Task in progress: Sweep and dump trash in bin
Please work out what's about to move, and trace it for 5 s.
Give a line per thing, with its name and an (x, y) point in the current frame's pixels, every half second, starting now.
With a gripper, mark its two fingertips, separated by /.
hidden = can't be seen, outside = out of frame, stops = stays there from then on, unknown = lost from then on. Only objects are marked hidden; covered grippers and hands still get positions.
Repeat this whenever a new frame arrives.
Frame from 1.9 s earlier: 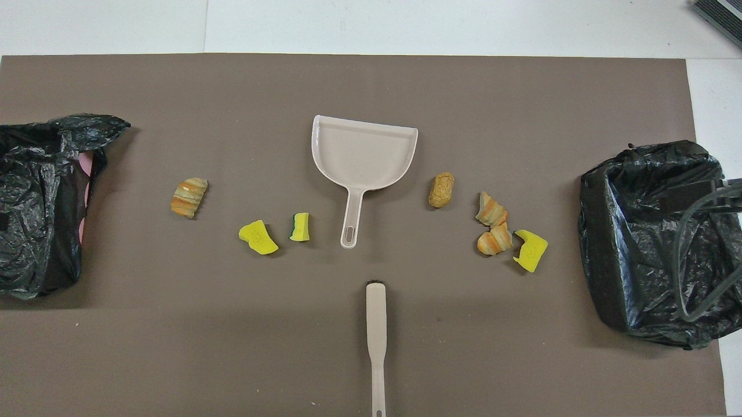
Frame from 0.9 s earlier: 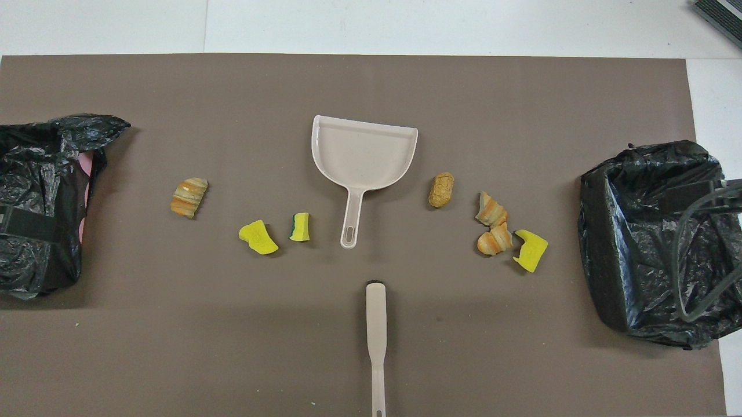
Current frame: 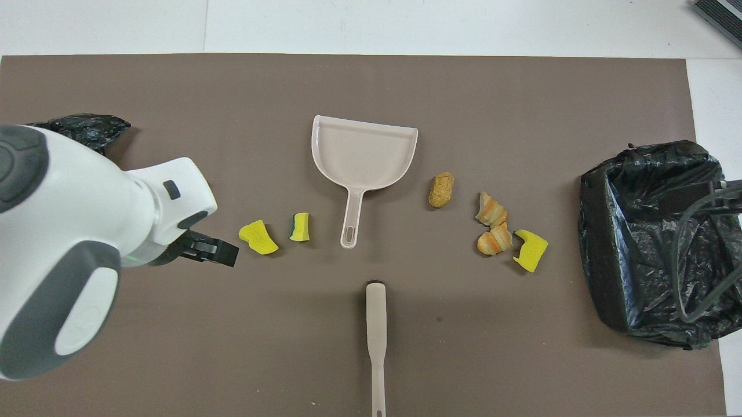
beige hand brush: (377, 349) (377, 349) (377, 349) (377, 349) (377, 349) (363, 350) (343, 352) (300, 327) (245, 289) (188, 253) (158, 234)
robot's left gripper: (221, 253)/(165, 240) (308, 277)/(255, 267) (378, 316)/(330, 311) (395, 348)/(351, 345) (392, 372)/(348, 368) (377, 369)/(364, 368) (356, 369)/(344, 370) (309, 341)/(296, 344) (250, 298)/(236, 300) (182, 263)/(169, 263) (131, 227)/(119, 225)
robot's right gripper: outside/(671, 204) (741, 205)/(670, 206) (741, 207)/(670, 209) (741, 208)/(670, 209) (741, 208)/(670, 210) (741, 209)/(669, 210) (739, 209)/(668, 210) (662, 203)/(595, 206) (515, 189)/(460, 186) (417, 206)/(370, 198) (382, 220)/(339, 213)

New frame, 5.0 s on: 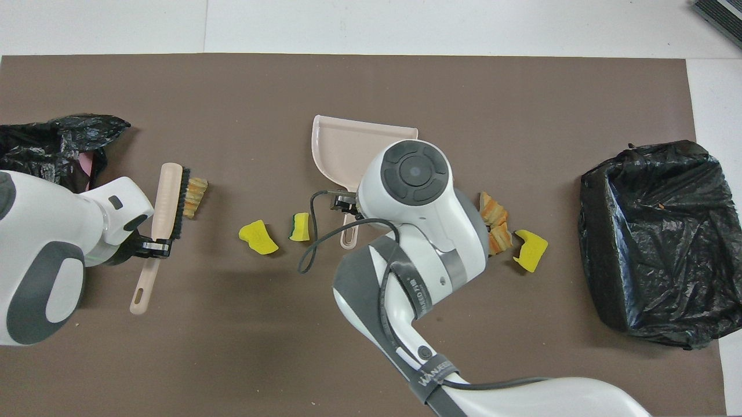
beige dustpan: (363, 164) (363, 164) (362, 165) (355, 165) (366, 178) (380, 194) (376, 227) (371, 255) stops
beige hand brush: (161, 236) (132, 212) (171, 236) (204, 258) (217, 264) (226, 268) (229, 268) (237, 269) (280, 283) (312, 289) (312, 282)
striped bread piece: (189, 197) (189, 197) (212, 205) (238, 217) (249, 222) (256, 226) (259, 227) (268, 229) (309, 236) (339, 240) (341, 239)
yellow sponge piece: (259, 237) (259, 237) (259, 237) (270, 243) (278, 248) (285, 251) (288, 252) (295, 255) (316, 265) (337, 270) (341, 265)
small yellow sponge piece: (300, 227) (300, 227) (300, 227) (300, 227) (300, 227) (300, 227) (301, 227) (304, 227) (339, 237) (365, 243) (370, 243)
robot's left gripper: (134, 229)/(121, 227) (134, 228)/(122, 226) (175, 249)/(163, 248) (214, 273)/(202, 272) (229, 278)/(216, 278) (231, 278)/(219, 278) (232, 278)/(220, 278) (249, 280)/(237, 279) (280, 289)/(269, 288) (326, 303)/(315, 304) (297, 283)/(285, 284)
robot's right gripper: (382, 220)/(338, 213) (380, 222)/(340, 215) (373, 220)/(349, 218) (371, 215)/(357, 216) (408, 201)/(395, 208) (450, 230)/(443, 244) (454, 245)/(450, 260) (438, 255)/(436, 270) stops

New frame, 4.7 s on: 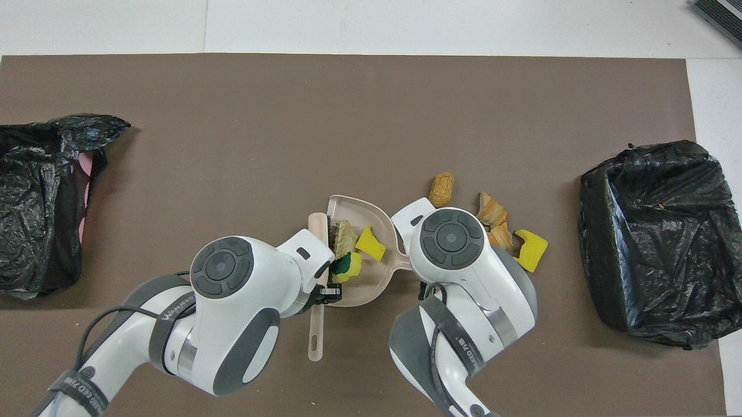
beige dustpan: (369, 253) (368, 253) (366, 251) (367, 251) (368, 250) (373, 240) (382, 227) (548, 218) (675, 239) (722, 261) (721, 265)
beige hand brush: (318, 286) (306, 279) (261, 265) (294, 281) (314, 288) (279, 271) (271, 268) (309, 305) (335, 338) (339, 346) (340, 346)
striped bread piece: (343, 240) (340, 239) (334, 235) (340, 238) (349, 241) (355, 233) (364, 219) (520, 213) (643, 236) (687, 256) (664, 263)
yellow sponge piece: (345, 266) (336, 263) (305, 251) (325, 264) (342, 271) (349, 261) (356, 247) (516, 248) (642, 274) (688, 292) (687, 291)
small yellow sponge piece: (370, 243) (370, 243) (371, 242) (373, 241) (379, 241) (386, 232) (395, 220) (557, 208) (681, 229) (723, 243) (700, 246)
robot's left gripper: (323, 295)/(311, 296) (277, 275)/(265, 276) (267, 276)/(255, 277) (317, 300)/(305, 300) (327, 301)/(315, 301) (282, 279)/(270, 280) (279, 283)/(267, 284) (318, 313)/(306, 315) (344, 351)/(332, 352) (358, 356)/(325, 361) (339, 310)/(297, 320)
robot's right gripper: (434, 256)/(431, 271) (435, 256)/(431, 271) (435, 256)/(431, 271) (435, 256)/(431, 271) (435, 256)/(431, 271) (441, 250)/(437, 265) (490, 222)/(485, 238) (657, 224)/(653, 243) outside outside outside

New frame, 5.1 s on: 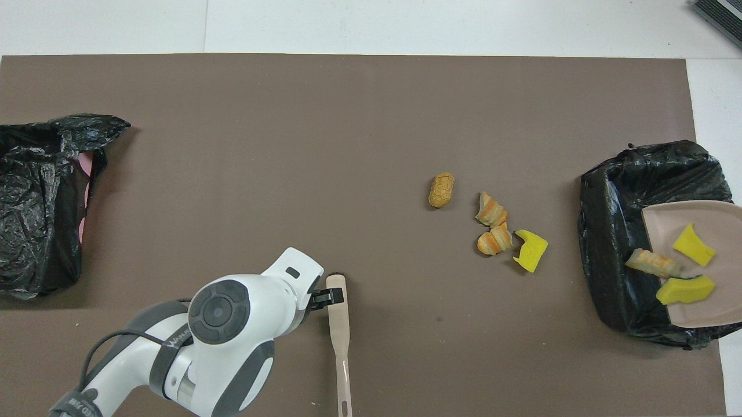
beige dustpan: (719, 265) (730, 261) (737, 266) (731, 272) (733, 284) (735, 294) (682, 263) (573, 211) (485, 179) (366, 154) (339, 155)
small yellow sponge piece: (693, 246) (701, 239) (712, 244) (675, 255) (672, 264) (684, 277) stops
robot's left gripper: (332, 296)/(289, 305) (275, 242)/(231, 246) (191, 208)/(143, 206) (128, 191)/(76, 189) (89, 189)/(32, 188) (86, 189)/(27, 190) (88, 191)/(29, 190) (97, 196)/(35, 193) (96, 210)/(34, 206) (108, 207)/(47, 203) (142, 202)/(83, 196)
robot's right gripper: outside outside outside outside outside outside outside (615, 231)/(598, 245) (473, 229)/(456, 233) (379, 212)/(363, 213) (351, 207)/(336, 207)

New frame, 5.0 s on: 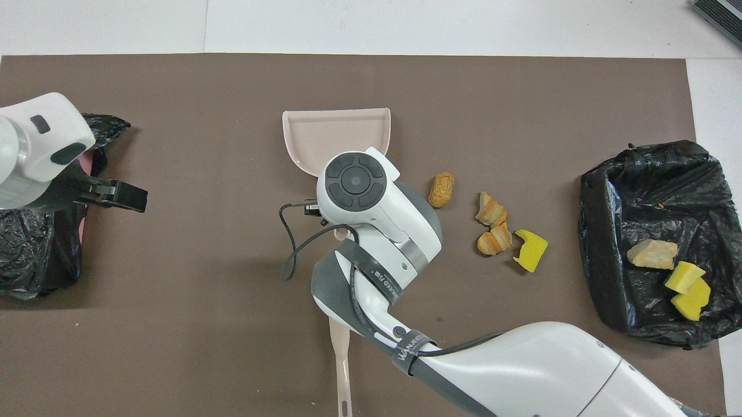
beige dustpan: (339, 155) (347, 156) (347, 156) (347, 156) (347, 156) (336, 155) (316, 137) (288, 113) (282, 120) (311, 185) (348, 207)
beige hand brush: (340, 346) (340, 346) (340, 346) (340, 346) (340, 346) (340, 346) (349, 334) (383, 301) (416, 277) (544, 241) (552, 245)
robot's left gripper: (137, 203)/(78, 196) (187, 191)/(132, 186) (234, 176)/(185, 173) (305, 178)/(260, 180) (364, 202)/(322, 209) (349, 201)/(333, 204) (322, 179)/(307, 180) (257, 164)/(242, 158) (220, 173)/(212, 160) (246, 194)/(245, 179) (291, 217)/(290, 202)
robot's right gripper: (351, 209)/(336, 209) (360, 211)/(336, 211) (383, 251)/(334, 252) (376, 350)/(328, 358) (378, 376)/(334, 388) (366, 381)/(338, 389) (364, 364)/(351, 367) (402, 327)/(389, 329) (507, 268)/(493, 269) (569, 268)/(555, 271) (579, 276)/(565, 279)

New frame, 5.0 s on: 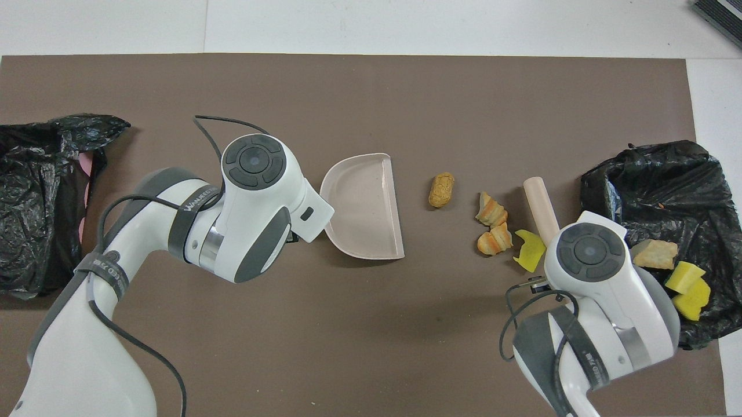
beige dustpan: (350, 209) (358, 213) (369, 218) (368, 221) (368, 221) (368, 221) (368, 221) (366, 220) (357, 209) (344, 191) (317, 173)
beige hand brush: (552, 246) (524, 254) (480, 259) (426, 253) (424, 246) (488, 205) (487, 191) (439, 218) (449, 240) (442, 269) (419, 287)
brown nugget: (441, 190) (441, 190) (436, 189) (412, 175) (412, 175) (412, 176) (412, 176) (393, 184) (379, 176) (362, 158) (335, 138)
striped bread piece: (490, 210) (480, 210) (447, 212) (396, 211) (395, 211) (395, 211) (395, 211) (391, 216) (384, 207) (369, 189) (342, 170)
striped bread piece: (495, 240) (479, 242) (440, 249) (419, 250) (397, 251) (396, 252) (395, 253) (394, 253) (390, 242) (377, 224) (348, 205)
yellow sponge piece: (530, 250) (510, 256) (463, 259) (435, 251) (405, 258) (405, 259) (405, 259) (404, 259) (400, 245) (387, 225) (358, 206)
robot's left gripper: (292, 218)/(291, 203) (303, 226)/(301, 211) (311, 233)/(308, 218) (311, 235)/(309, 220) (311, 236)/(309, 221) (311, 236)/(308, 221) (311, 236)/(308, 221) (311, 236)/(308, 221) (306, 227)/(303, 213) (289, 212)/(285, 198) (251, 188)/(247, 173)
robot's right gripper: (578, 277)/(564, 280) (530, 288)/(518, 290) (468, 289)/(456, 290) (435, 288)/(422, 289) (449, 275)/(436, 276) (519, 231)/(506, 235) (486, 220)/(475, 225) (447, 254)/(436, 258) (477, 266)/(464, 267) (455, 303)/(442, 304) (430, 317)/(416, 317)

